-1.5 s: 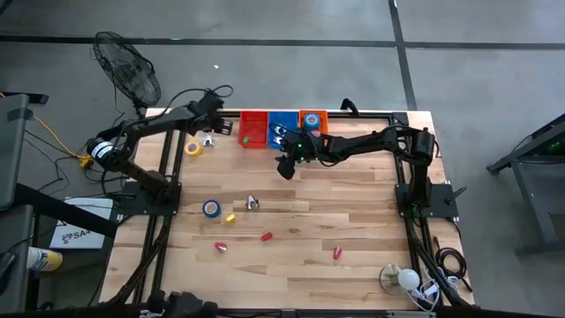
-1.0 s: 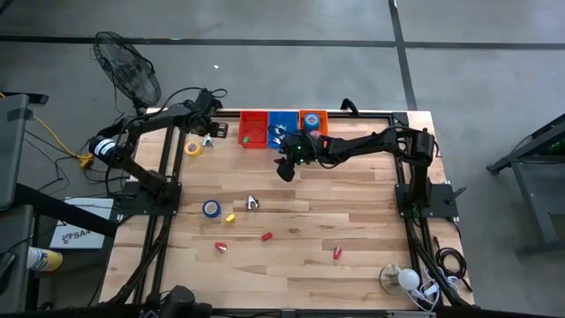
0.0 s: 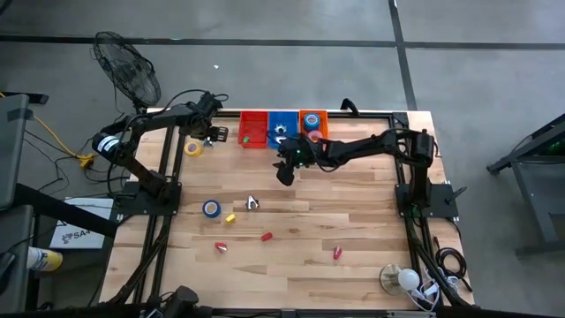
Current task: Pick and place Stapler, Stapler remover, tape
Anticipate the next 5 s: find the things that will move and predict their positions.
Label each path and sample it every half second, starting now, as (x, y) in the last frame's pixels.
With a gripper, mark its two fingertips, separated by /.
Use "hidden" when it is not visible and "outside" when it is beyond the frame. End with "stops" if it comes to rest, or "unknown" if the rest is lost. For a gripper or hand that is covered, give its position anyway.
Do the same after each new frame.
white staple remover: (208, 140) (210, 143) (211, 145) (220, 143) (234, 139) (250, 135) (272, 135) (280, 137) stops
robot's left gripper: (206, 137)/(214, 138) (206, 144)/(214, 146) (209, 146)/(215, 148) (213, 146)/(216, 148) (225, 129)/(228, 130) (254, 120)/(257, 122) (276, 124)/(278, 127) (279, 124)/(283, 128) (272, 122)/(277, 128) (232, 132)/(237, 139) (209, 143)/(217, 148)
robot's right gripper: (273, 165)/(277, 157) (272, 168)/(276, 159) (272, 168)/(276, 160) (274, 169)/(277, 161) (280, 173)/(284, 164) (289, 163)/(293, 154) (297, 157)/(303, 148) stops

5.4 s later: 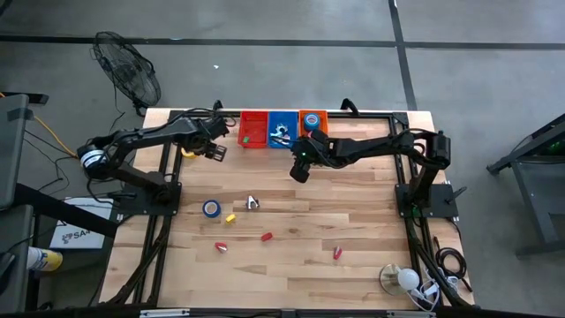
yellow tape roll: (189, 150) (189, 150) (189, 150) (189, 150) (189, 151) (190, 151) (190, 152) (196, 154) (208, 156) (239, 152) (244, 159)
robot's left gripper: (198, 148)/(206, 151) (194, 148)/(202, 150) (195, 151)/(204, 152) (198, 150)/(204, 151) (194, 147)/(202, 148) (191, 148)/(204, 149) (192, 155)/(204, 156) (200, 159)/(205, 160) (214, 157)/(215, 157) (247, 162)/(247, 163) (253, 181)/(252, 183)
robot's right gripper: (295, 159)/(300, 150) (294, 158)/(299, 150) (293, 158)/(298, 150) (291, 164)/(295, 154) (290, 166)/(294, 157) (290, 170)/(294, 161) (292, 177)/(294, 167) (293, 179)/(295, 170) (290, 178)/(292, 168) (280, 177)/(280, 167) (265, 181)/(264, 169)

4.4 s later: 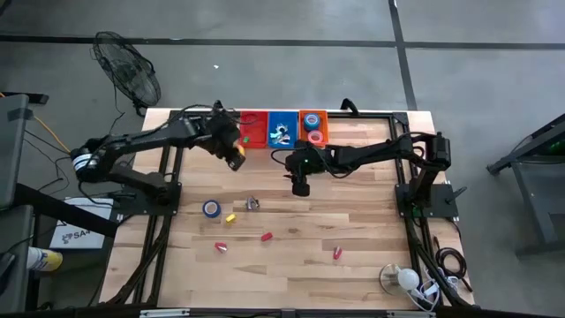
yellow tape roll: (238, 151) (243, 157) (247, 164) (251, 169) (252, 169) (254, 169) (255, 170) (256, 165) (269, 151) (297, 126) (311, 124)
robot's left gripper: (241, 158)/(242, 159) (253, 180)/(253, 182) (251, 177)/(250, 180) (252, 177)/(252, 179) (254, 177)/(253, 179) (255, 178)/(255, 180) (256, 178)/(255, 180) (257, 168)/(255, 178) (245, 147)/(248, 157) (230, 139)/(235, 149) (227, 142)/(232, 150)
robot's right gripper: (284, 176)/(284, 166) (268, 180)/(267, 169) (260, 174)/(260, 162) (258, 170)/(259, 157) (257, 171)/(258, 158) (256, 170)/(257, 156) (257, 164)/(257, 161) (257, 160)/(258, 158) (272, 147)/(273, 146) (302, 123)/(303, 121) (318, 122)/(318, 121)

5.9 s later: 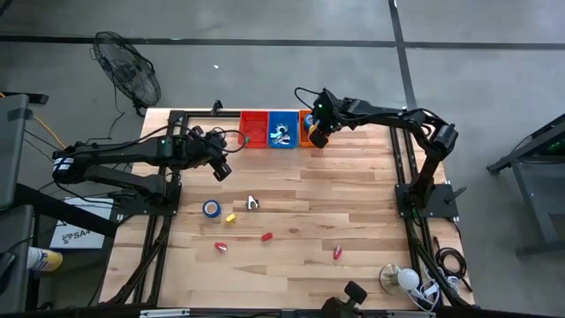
dark blue tape roll: (211, 208) (211, 208) (211, 208) (211, 208) (211, 208) (211, 208) (211, 208) (211, 208) (211, 208) (213, 208) (224, 198)
robot's left gripper: (221, 145)/(227, 154) (220, 146)/(226, 154) (220, 146)/(226, 154) (220, 147)/(226, 155) (213, 160)/(219, 168) (202, 189)/(209, 194) (204, 195)/(210, 200) (203, 201)/(209, 207) (205, 200)/(210, 206) (209, 203)/(210, 204) (219, 186)/(220, 187)
robot's right gripper: (320, 128)/(321, 127) (320, 128)/(321, 127) (320, 131)/(321, 130) (317, 130)/(321, 125) (317, 121)/(322, 113) (318, 122)/(323, 114) (318, 122)/(324, 115) (319, 124)/(324, 116) (319, 125)/(324, 117) (319, 125)/(324, 117) (309, 131)/(312, 122)

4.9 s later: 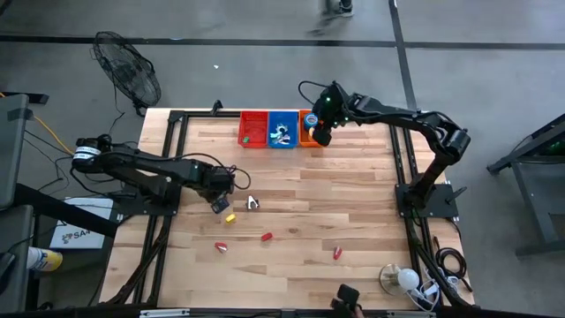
dark blue tape roll: (219, 203) (244, 176) (261, 160) (265, 156) (266, 146) (269, 134) (270, 131) (271, 128) stops
robot's left gripper: (215, 192)/(216, 193) (239, 164)/(240, 166) (261, 151)/(262, 153) (264, 149)/(264, 151) (259, 134)/(260, 136) (263, 121)/(264, 123) (265, 118)/(266, 120) (266, 118)/(267, 120) (266, 119)/(267, 121) (266, 119)/(267, 121) (268, 120)/(271, 127)
robot's right gripper: (313, 128)/(317, 120) (300, 141)/(301, 131) (290, 155)/(289, 144) (282, 152)/(281, 142) (281, 147)/(282, 136) (276, 141)/(279, 131) (278, 133)/(282, 124) (275, 133)/(279, 124) (270, 133)/(274, 124) stops

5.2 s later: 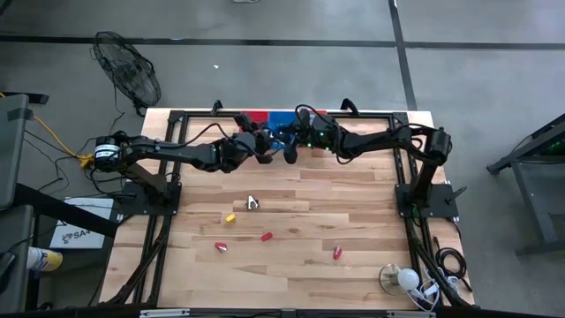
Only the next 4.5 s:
dark blue tape roll: (274, 128) (293, 117) (306, 118) (309, 122) (311, 125) (312, 128) hidden (312, 135) stops
robot's left gripper: (266, 120)/(270, 129) (256, 113)/(262, 122) (246, 114)/(254, 122) (243, 117)/(250, 125) (243, 118)/(250, 126) (242, 118)/(249, 126) (236, 120)/(243, 128) (224, 130)/(231, 138) (228, 157)/(233, 167) (240, 179)/(239, 190)
robot's right gripper: (273, 133)/(275, 128) (291, 119)/(294, 115) (305, 122)/(309, 119) (305, 126)/(309, 124) (308, 133)/(313, 131) (307, 133)/(315, 129) (308, 123)/(319, 116) (336, 122)/(348, 113) (330, 155)/(340, 146) (324, 184)/(330, 172)

